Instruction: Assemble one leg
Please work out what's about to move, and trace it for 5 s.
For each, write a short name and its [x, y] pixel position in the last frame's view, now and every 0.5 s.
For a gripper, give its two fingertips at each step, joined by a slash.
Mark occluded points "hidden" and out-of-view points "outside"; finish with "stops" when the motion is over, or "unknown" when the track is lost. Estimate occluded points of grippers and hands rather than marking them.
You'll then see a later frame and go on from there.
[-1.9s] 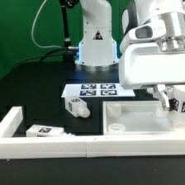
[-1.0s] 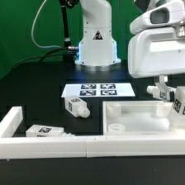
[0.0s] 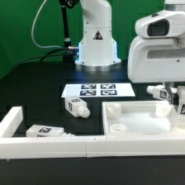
gripper: [178, 104]/outside [177, 102]/outside [179, 101]/outside [170, 102]/outside [167, 103]/outside [176, 103]/outside [176, 102]/outside [173, 100]/outside [181, 99]/outside [168, 99]/outside [167, 101]/outside

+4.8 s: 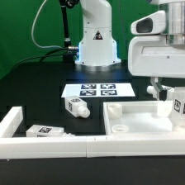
gripper: [166, 100]/outside [172, 102]/outside [178, 102]/outside [183, 102]/outside [177, 100]/outside [172, 101]/outside [176, 103]/outside [177, 102]/outside [183, 102]/outside [175, 101]/outside [167, 104]/outside

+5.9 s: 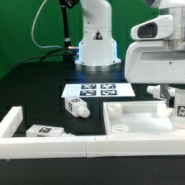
gripper: [175, 107]/outside [175, 105]/outside [182, 104]/outside [168, 105]/outside [164, 108]/outside [174, 108]/outside [177, 107]/outside [183, 107]/outside [172, 105]/outside [167, 109]/outside [176, 109]/outside

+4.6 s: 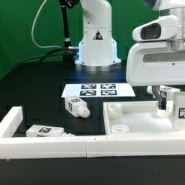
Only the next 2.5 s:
gripper: [167, 109]/outside [175, 109]/outside [174, 107]/outside [180, 106]/[183, 111] [182, 106]/[181, 111] [181, 103]/[182, 112]

